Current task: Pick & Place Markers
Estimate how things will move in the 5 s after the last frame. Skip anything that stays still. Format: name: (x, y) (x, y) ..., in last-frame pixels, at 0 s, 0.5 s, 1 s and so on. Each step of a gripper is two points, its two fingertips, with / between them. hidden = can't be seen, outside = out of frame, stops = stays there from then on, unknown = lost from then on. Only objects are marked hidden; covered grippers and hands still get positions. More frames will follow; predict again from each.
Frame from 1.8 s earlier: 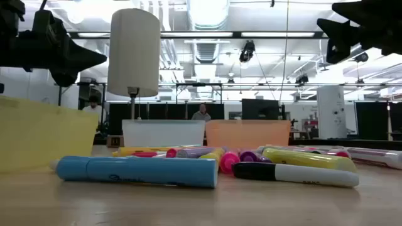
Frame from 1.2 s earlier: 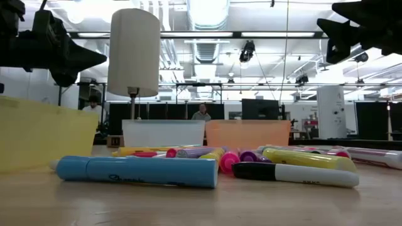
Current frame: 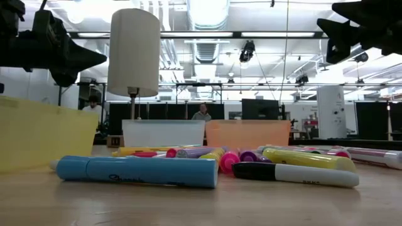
red-capped white marker: (367, 156) (367, 156) (367, 156) (367, 156) (367, 156) (367, 156) (367, 156) (367, 156) (367, 156) (370, 156) (357, 144)
robot's left gripper: (104, 64)/(104, 64) (104, 64)/(104, 64) (104, 64)/(104, 64) (104, 64)/(104, 64) (102, 33)/(102, 33) (101, 29)/(101, 29) (99, 23)/(99, 23) (98, 18)/(98, 18) stops
robot's right gripper: (330, 8)/(316, 21) (330, 8)/(316, 21) (320, 9)/(310, 26) (310, 20)/(305, 37) outside/(308, 12) (293, 12)/(298, 31) (326, 70)/(344, 80) (357, 128)/(375, 129) (368, 148)/(380, 145) (375, 167)/(387, 164) (375, 149)/(379, 148)

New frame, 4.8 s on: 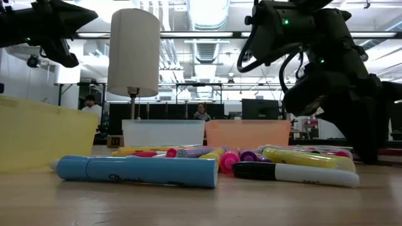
red-capped white marker: (373, 156) (332, 126) (291, 96) (264, 93) (248, 108) hidden hidden hidden hidden hidden hidden
robot's right gripper: (376, 164)/(380, 163) (367, 120)/(369, 120) (304, 92)/(304, 93) (264, 94)/(263, 93) (250, 112)/(249, 111) (251, 132)/(249, 131) (252, 130)/(250, 128) (261, 88)/(266, 92) (274, 68)/(280, 72) (300, 91)/(307, 92) (306, 118)/(324, 121)

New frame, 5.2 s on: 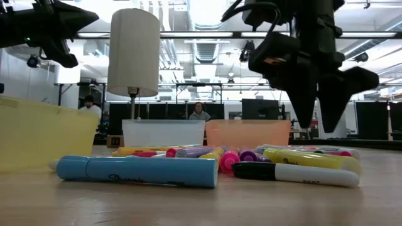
black dry-erase marker: (328, 153) (328, 153) (337, 154) (321, 125) (279, 96) (255, 95) (248, 104) (244, 110) hidden hidden hidden
robot's right gripper: (305, 129)/(328, 133) (329, 151)/(347, 154) (346, 166)/(357, 166) (330, 133)/(334, 134) (281, 97)/(281, 97) (266, 103)/(266, 102) (255, 109)/(255, 108) (252, 118)/(252, 117) (246, 117)/(248, 116) (240, 107)/(245, 110) (230, 80)/(237, 88)

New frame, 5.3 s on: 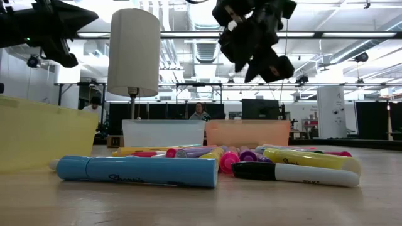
orange-red highlighter: (295, 151) (295, 151) (295, 151) (296, 151) (302, 151) (314, 151) (303, 117) (279, 84) (266, 88) (256, 107) hidden
robot's right gripper: (238, 74)/(245, 82) (260, 109)/(271, 113) (272, 134)/(283, 137) (267, 143)/(283, 148) (287, 158)/(300, 161) (292, 158)/(297, 159) (285, 119)/(288, 120) (256, 82)/(259, 84) (252, 90)/(254, 91) (239, 108)/(239, 108) (240, 122)/(239, 121)

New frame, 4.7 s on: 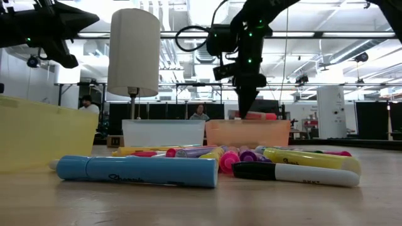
magenta highlighter: (312, 156) (312, 156) (312, 156) (312, 156) (312, 156) (312, 156) (310, 152) (297, 131) (283, 113) (268, 99) (252, 85)
yellow Sharpie highlighter: (312, 161) (312, 161) (312, 161) (312, 161) (312, 161) (312, 161) (314, 162) (323, 165) (329, 167) (331, 167) (333, 167)
robot's left gripper: (98, 18)/(98, 18) (99, 21)/(99, 21) (99, 20)/(99, 20) (97, 14)/(97, 14) (93, 7)/(93, 7) (92, 5)/(92, 5) (91, 5)/(91, 5) (91, 5)/(91, 5) (94, 8)/(94, 8) stops
robot's right gripper: (241, 117)/(241, 117) (239, 121)/(239, 119) (244, 79)/(252, 85) (240, 57)/(250, 65) (258, 86)/(271, 92) (282, 126)/(295, 129) (290, 155)/(302, 155) (300, 162)/(307, 162) (258, 97)/(262, 99) (244, 72)/(249, 74) (240, 74)/(243, 75)

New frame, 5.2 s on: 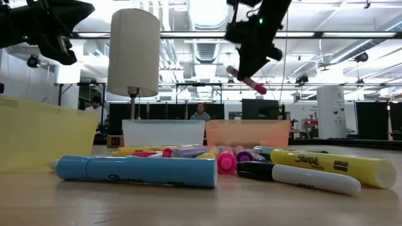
magenta highlighter: (246, 80) (247, 111) hidden hidden hidden hidden hidden hidden hidden hidden hidden
robot's left gripper: (94, 10)/(94, 10) (94, 10)/(94, 10) (94, 10)/(94, 10) (95, 10)/(95, 10) outside (93, 8)/(93, 8) (96, 13)/(96, 13) (101, 8)/(101, 8) (100, 2)/(100, 2) stops
robot's right gripper: (239, 82)/(242, 82) (243, 116)/(242, 115) (243, 117)/(243, 114) (229, 97)/(233, 94) (203, 56)/(214, 62) (235, 52)/(243, 59) (248, 48)/(255, 54) (266, 65)/(284, 77) (267, 116)/(286, 123) (266, 137)/(285, 142) (265, 162)/(282, 163)

